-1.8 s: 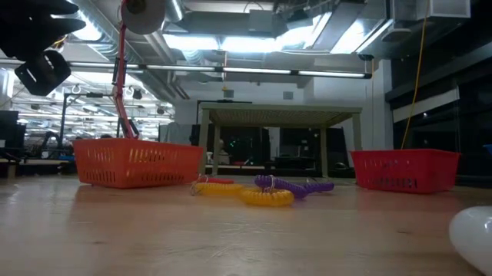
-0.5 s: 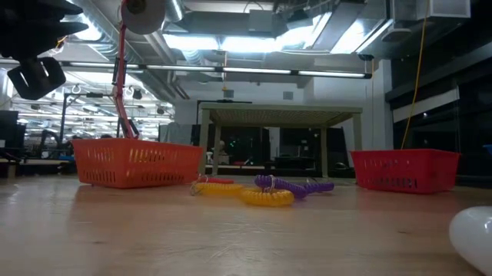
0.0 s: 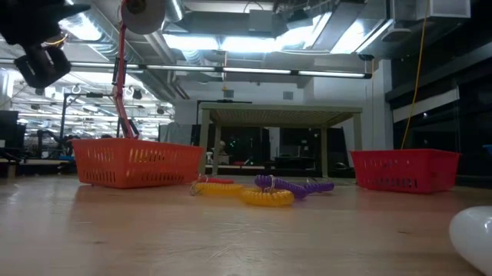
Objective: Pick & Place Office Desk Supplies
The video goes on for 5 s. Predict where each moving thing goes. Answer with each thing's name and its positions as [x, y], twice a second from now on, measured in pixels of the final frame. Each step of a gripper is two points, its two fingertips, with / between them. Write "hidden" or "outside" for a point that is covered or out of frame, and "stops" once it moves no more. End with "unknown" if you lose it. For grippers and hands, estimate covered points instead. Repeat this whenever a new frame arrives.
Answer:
red coil keychain: [215, 182] [215, 182] [215, 182] [215, 182] [215, 182] [219, 182] [223, 182] [269, 133] hidden hidden hidden
robot's left gripper: [87, 10]/outside [143, 32]/[140, 22] [193, 104]/[193, 99] [226, 135]/[224, 134] [213, 171]/[208, 174] [208, 185]/[203, 188] [212, 187]/[211, 187] [297, 85]/[298, 84] outside outside outside

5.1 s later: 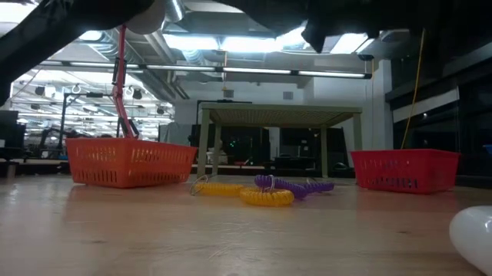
robot's left gripper: outside outside outside outside outside outside [489, 21]/outside outside outside [216, 41]/[216, 29] outside

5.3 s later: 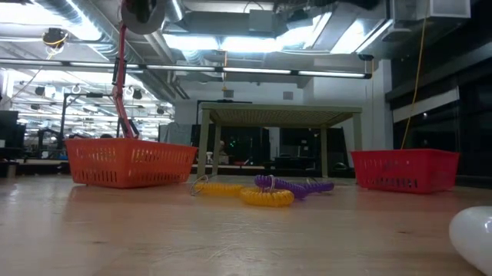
purple coil keychain: [314, 188] [314, 188] [314, 188] [314, 188] [318, 188] [330, 188] [326, 187] [322, 186] [323, 187] [314, 170] [287, 124]
robot's left gripper: outside outside outside [116, 27]/[109, 15] [94, 78]/[86, 67] [79, 92]/[70, 82] [79, 99]/[71, 89] [77, 103]/[69, 93] [77, 104]/[69, 94] [78, 105]/[70, 95] [65, 94]/[56, 81]
robot's right gripper: outside/[316, 20] [307, 99]/[299, 104] [315, 174]/[305, 174] [304, 168]/[300, 171] [273, 173]/[277, 177] [283, 198]/[288, 201] [299, 187]/[304, 190] [288, 198]/[297, 201] [298, 192]/[307, 194] [301, 206]/[313, 206] [294, 199]/[295, 200]

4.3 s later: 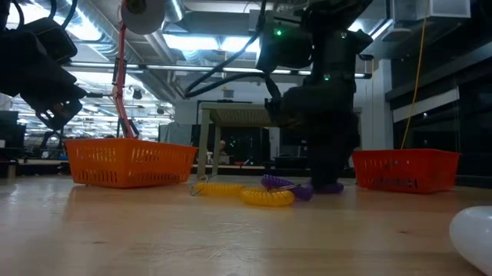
purple coil keychain: [324, 188] [298, 142] [271, 97] [401, 25] hidden hidden hidden hidden hidden hidden hidden
robot's left gripper: [77, 104]/[69, 94] [71, 106]/[63, 96] [65, 97]/[52, 88] stops
robot's right gripper: [303, 205]/[313, 205] [308, 207]/[309, 207] [242, 127]/[242, 127] [332, 16]/[333, 17] outside outside outside outside [490, 9]/outside [321, 38]/[331, 57] [285, 140]/[292, 147]

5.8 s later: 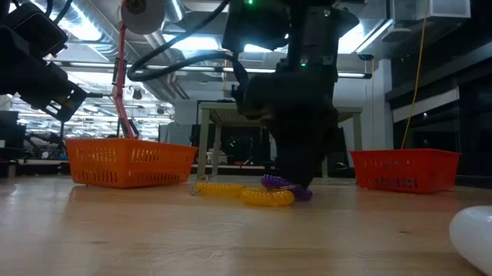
purple coil keychain: [287, 188] [284, 182] [387, 101] [469, 36] hidden hidden hidden hidden hidden hidden hidden
robot's right gripper: [272, 219]/[285, 215] [282, 218]/[283, 217] [313, 94]/[313, 95] outside outside outside outside outside/[441, 21] [301, 10]/[301, 31] [211, 107]/[216, 115] [211, 177]/[217, 177]

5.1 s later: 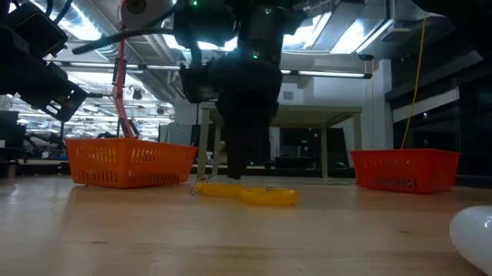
yellow coil keychain: [219, 189] [222, 186] [235, 115] [303, 29] [431, 34] hidden hidden hidden hidden hidden hidden
robot's right gripper: [216, 185]/[222, 185] [216, 203]/[222, 201] [233, 164]/[234, 164] [305, 61]/[305, 61] [428, 31]/[428, 32] outside outside outside [313, 18]/[333, 58] [257, 125]/[273, 142] [257, 188]/[276, 196]

